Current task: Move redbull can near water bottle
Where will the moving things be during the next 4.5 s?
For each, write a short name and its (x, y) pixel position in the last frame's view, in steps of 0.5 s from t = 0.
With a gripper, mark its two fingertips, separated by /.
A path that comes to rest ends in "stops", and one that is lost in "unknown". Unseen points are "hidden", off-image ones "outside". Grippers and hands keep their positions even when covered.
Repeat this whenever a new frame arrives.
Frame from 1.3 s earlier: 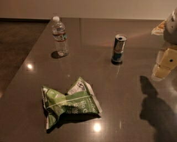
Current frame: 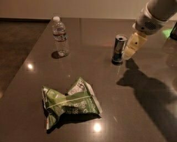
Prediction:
Red Bull can: (119, 49) (119, 49) (119, 49) (115, 49) (104, 49) (94, 48) (86, 46) (78, 45) (75, 45) (75, 46)
robot gripper: (126, 58)/(131, 36) (119, 56)/(125, 36) (115, 52)/(119, 39) (110, 49)/(112, 42) (99, 47)/(101, 41) (89, 46)/(91, 40) (81, 45)/(83, 39) (73, 43)/(75, 38) (70, 45)/(72, 36) (70, 47)/(72, 34)

